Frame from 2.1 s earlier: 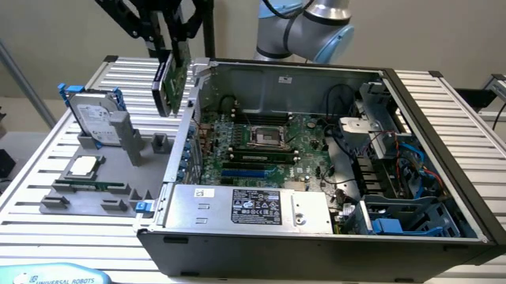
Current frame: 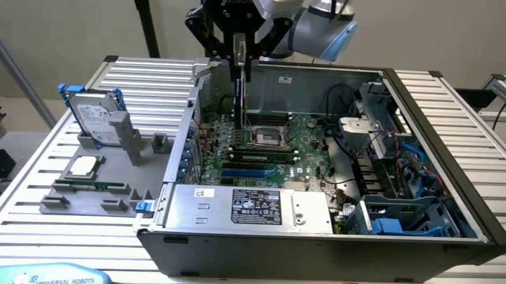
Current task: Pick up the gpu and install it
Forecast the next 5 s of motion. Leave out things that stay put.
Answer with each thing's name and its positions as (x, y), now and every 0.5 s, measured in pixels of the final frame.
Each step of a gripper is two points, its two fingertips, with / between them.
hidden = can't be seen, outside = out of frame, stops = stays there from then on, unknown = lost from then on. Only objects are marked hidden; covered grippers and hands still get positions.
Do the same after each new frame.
green and black graphics card: (240, 91) (252, 94) (265, 98) (272, 103) (277, 107) stops
gripper: (246, 80)/(235, 80) (261, 83)/(250, 84) (269, 88)/(259, 88) (274, 93)/(264, 93) (282, 98)/(271, 98) stops

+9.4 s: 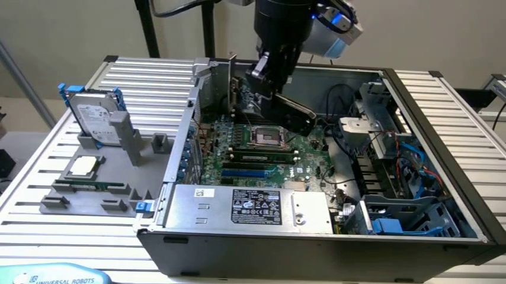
green and black graphics card: (273, 109) (272, 110) (270, 111) (269, 113) (268, 114) (267, 116) (265, 122) (263, 127) (262, 131) (258, 136) (254, 139)
gripper: (273, 102)/(268, 107) (271, 103)/(267, 109) (270, 105)/(267, 111) (269, 107)/(267, 114) (268, 110)/(266, 116) (267, 112)/(266, 118) (265, 115)/(265, 122) (262, 122)/(262, 129) (261, 127)/(261, 134) (258, 131)/(258, 138) (254, 134)/(254, 142)

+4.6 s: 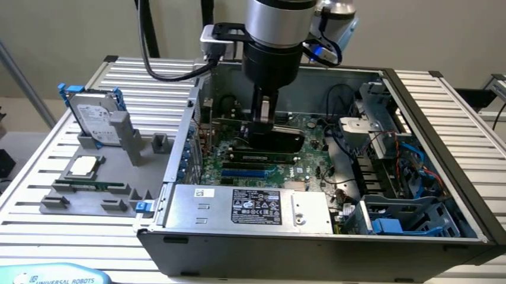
green and black graphics card: (258, 136) (253, 139) (249, 143) (247, 147) (247, 149) (247, 152) (246, 155) (244, 158) stops
gripper: (258, 132)/(257, 139) (253, 135)/(253, 142) (248, 137)/(248, 144) (248, 141)/(248, 148) (248, 144)/(247, 151) (247, 148)/(247, 155) (247, 151)/(247, 158) (246, 154)/(246, 161) stops

